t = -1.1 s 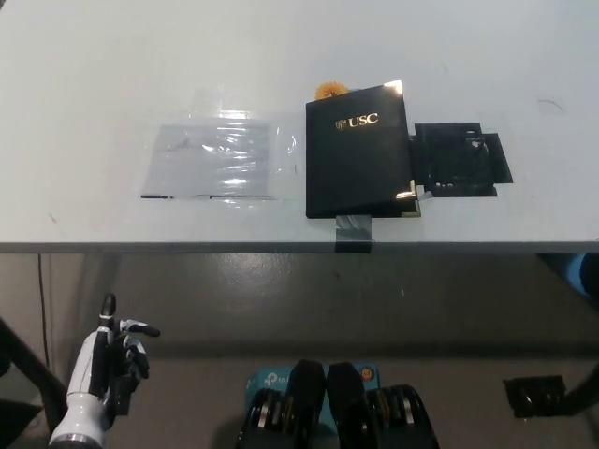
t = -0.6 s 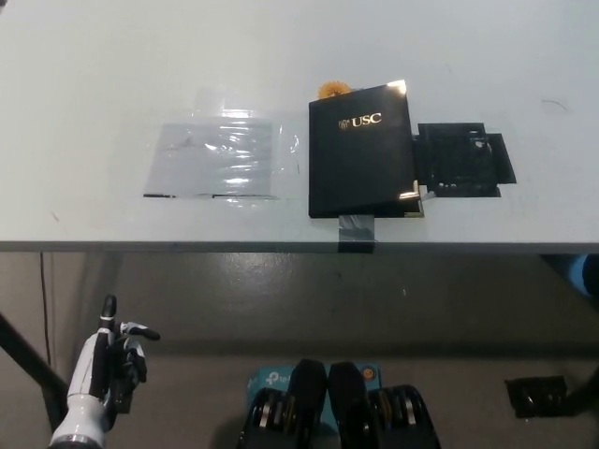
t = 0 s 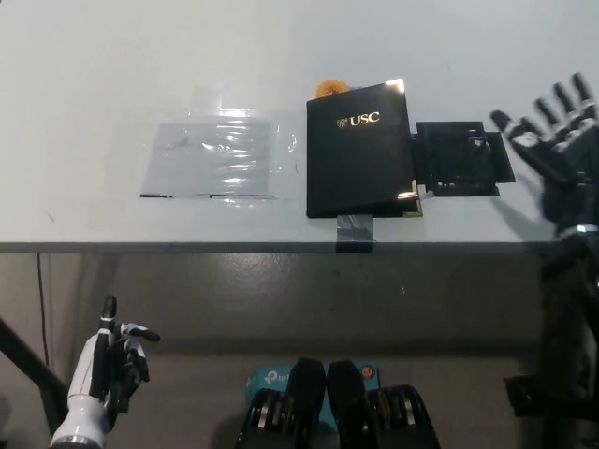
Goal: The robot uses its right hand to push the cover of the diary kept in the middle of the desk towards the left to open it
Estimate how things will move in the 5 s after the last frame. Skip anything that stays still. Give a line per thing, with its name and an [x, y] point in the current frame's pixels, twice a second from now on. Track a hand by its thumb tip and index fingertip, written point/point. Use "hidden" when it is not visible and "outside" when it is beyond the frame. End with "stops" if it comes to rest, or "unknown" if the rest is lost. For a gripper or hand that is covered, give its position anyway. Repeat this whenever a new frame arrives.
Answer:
black USC diary: [360, 152] [360, 152] [360, 152] [358, 150] [353, 147] [349, 145] [306, 152] stops
left hand: [110, 299]/[158, 339] [113, 299]/[161, 339] [119, 300]/[167, 341] [129, 305]/[175, 349] [140, 306]/[184, 349] [152, 302]/[194, 344] [162, 303]/[201, 349] [168, 302]/[206, 352] [166, 300]/[203, 351] [164, 311]/[203, 357] [157, 320]/[198, 361]
right hand: [495, 115]/[577, 76] [431, 145]/[497, 138] [399, 163]/[459, 169] [365, 156]/[423, 163] [319, 154]/[383, 155] [271, 161]/[346, 154] [210, 227]/[267, 152] [264, 233]/[271, 139] [265, 220]/[260, 123] [314, 159]/[335, 43] [500, 160]/[559, 61]

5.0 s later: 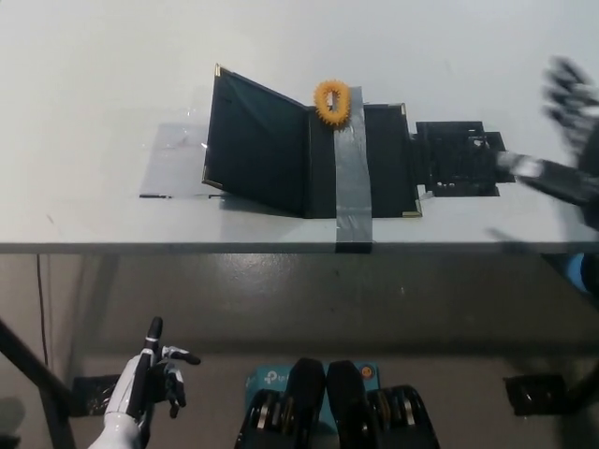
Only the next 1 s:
left hand: [157, 320]/[198, 361] [135, 325]/[178, 368] [124, 323]/[168, 369]

